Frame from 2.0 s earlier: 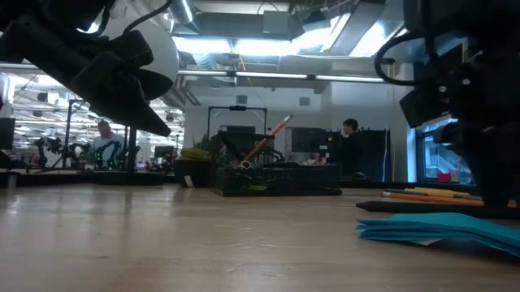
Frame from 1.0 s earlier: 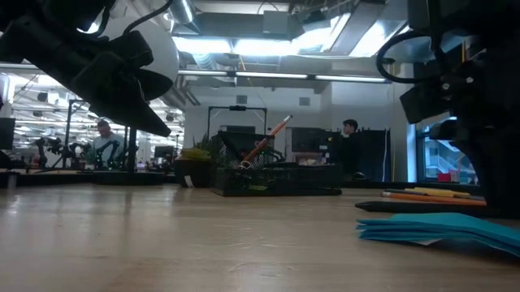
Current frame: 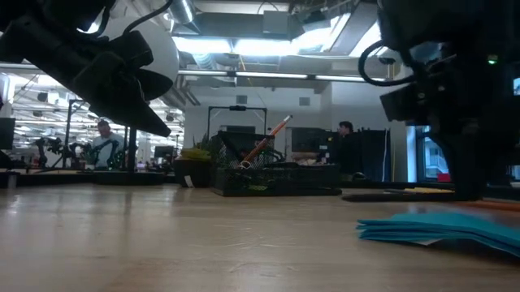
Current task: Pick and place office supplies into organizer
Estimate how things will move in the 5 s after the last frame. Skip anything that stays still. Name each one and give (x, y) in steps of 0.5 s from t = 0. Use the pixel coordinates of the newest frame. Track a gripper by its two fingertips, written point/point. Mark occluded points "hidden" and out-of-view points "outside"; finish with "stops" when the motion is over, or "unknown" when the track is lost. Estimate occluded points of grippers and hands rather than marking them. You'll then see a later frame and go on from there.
black pen: (411, 197) (349, 130) (296, 85) (270, 92) (265, 115) (264, 123) (262, 128) (259, 134) (249, 152) stops
robot's right gripper: (470, 198)/(466, 197) (388, 115)/(386, 114) (324, 74)/(322, 72) (293, 81)/(291, 79) (285, 102)/(283, 100) (281, 110)/(279, 108) (279, 116)/(276, 114) (279, 118)/(275, 114) (279, 112)/(273, 105) (313, 55)/(314, 51) (380, 73)/(390, 70)

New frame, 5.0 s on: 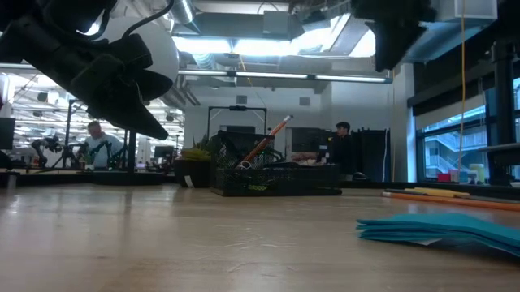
black pen: (413, 192) (413, 192) (413, 192) (413, 192) (402, 192) (394, 192) (386, 178) (363, 144) (300, 68) (246, 21) (226, 23)
robot's left gripper: (166, 136)/(166, 136) (166, 136)/(166, 136) (166, 137)/(166, 137) (165, 137)/(165, 137) (165, 137)/(165, 137) (166, 137)/(166, 137) (166, 137)/(166, 137) (171, 131)/(171, 130) (193, 99)/(197, 92) (212, 32)/(209, 19) (212, 6)/outside
robot's right gripper: (380, 73)/(390, 70) (422, 137)/(432, 128) (405, 177)/(419, 172) (418, 204)/(434, 200) (421, 204)/(426, 203) (419, 202)/(421, 201) (421, 189)/(422, 189) (380, 151)/(381, 151) (313, 76)/(314, 76) (254, 30)/(254, 31) (232, 37)/(232, 37)

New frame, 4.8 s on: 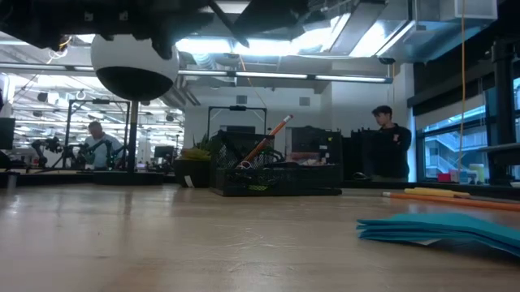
black pen: (227, 20) (225, 28) (227, 32) (226, 53) (224, 85) (233, 118) (239, 142) (240, 152) stops
robot's left gripper: (212, 19)/(209, 6) (211, 4)/outside (211, 3)/(210, 0) (215, 32)/(215, 30) (220, 77)/(221, 75) (235, 116)/(237, 115) (238, 132)/(240, 131) (237, 129)/(242, 127) (234, 104)/(239, 101) (227, 89)/(231, 85) (227, 90)/(230, 85)
robot's right gripper: (234, 32)/(235, 33) (232, 37)/(232, 38) (237, 44)/(238, 45) (285, 101)/(287, 100) (316, 122)/(320, 119) (314, 121)/(318, 118) (314, 121)/(318, 118) (325, 124)/(328, 120) (360, 102)/(364, 100) (379, 143)/(384, 142) (376, 164)/(386, 163)

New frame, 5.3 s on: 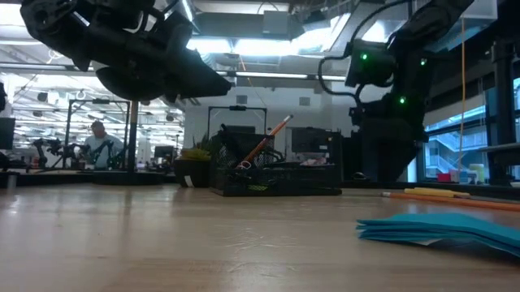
orange pencil: (455, 200) (455, 200) (455, 200) (455, 200) (456, 199) (458, 197) (417, 164) (347, 111) (276, 58) (242, 100) (240, 131)
robot's left gripper: (226, 92)/(230, 88) (226, 92)/(230, 88) (226, 95)/(229, 91) (224, 98)/(228, 94) (224, 98)/(227, 95) (224, 99)/(227, 95) (224, 99)/(227, 95) (224, 99)/(227, 96) (218, 116)/(219, 112) (200, 136)/(199, 133) (198, 134)/(197, 131)
robot's right gripper: (381, 183)/(389, 181) (379, 189)/(388, 189) (375, 198)/(382, 196) (384, 201)/(391, 200) (388, 201)/(390, 201) (387, 200)/(388, 200) (363, 155)/(363, 155) (320, 61)/(320, 61) (272, 9)/(272, 9) (236, 43)/(236, 43) (227, 86)/(227, 86)

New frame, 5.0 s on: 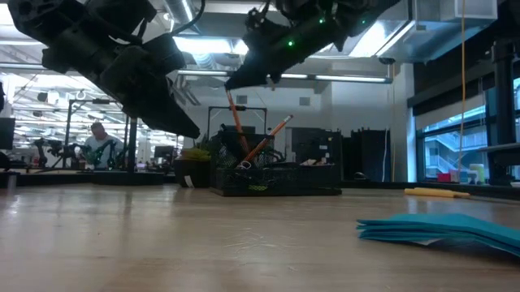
black pen: (249, 152) (271, 153) stops
black pen: (240, 152) (259, 153) stops
orange pencil: (240, 131) (250, 144) stops
black mesh desk organizer: (275, 169) (297, 169) stops
robot's right gripper: (227, 86)/(227, 86) (226, 105)/(226, 105) (224, 103)/(227, 103) (277, 59)/(280, 65) (371, 89)/(378, 93) (410, 140)/(418, 138) (404, 147)/(419, 145) (407, 155)/(427, 151) (408, 177)/(429, 173) (413, 185)/(430, 181) (416, 192)/(433, 188)

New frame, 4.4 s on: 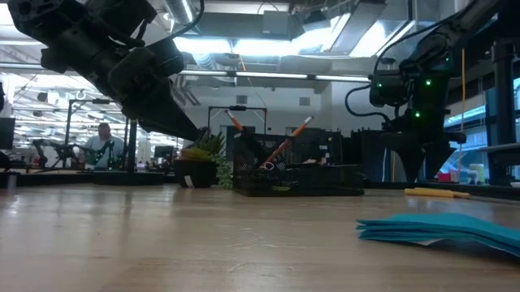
yellow highlighter: (437, 192) (436, 193) (435, 193) (435, 193) (435, 193) (435, 193) (433, 193) (432, 192) (432, 192) (423, 183) (418, 190)
robot's right gripper: (410, 182)/(427, 179) (417, 192)/(434, 188) (415, 192)/(430, 188) (416, 192)/(429, 187) (417, 192)/(429, 188) (419, 194)/(431, 189) (423, 202)/(440, 199) (423, 200)/(436, 198) (419, 196)/(430, 194) (408, 187)/(419, 186) (387, 146)/(394, 149)

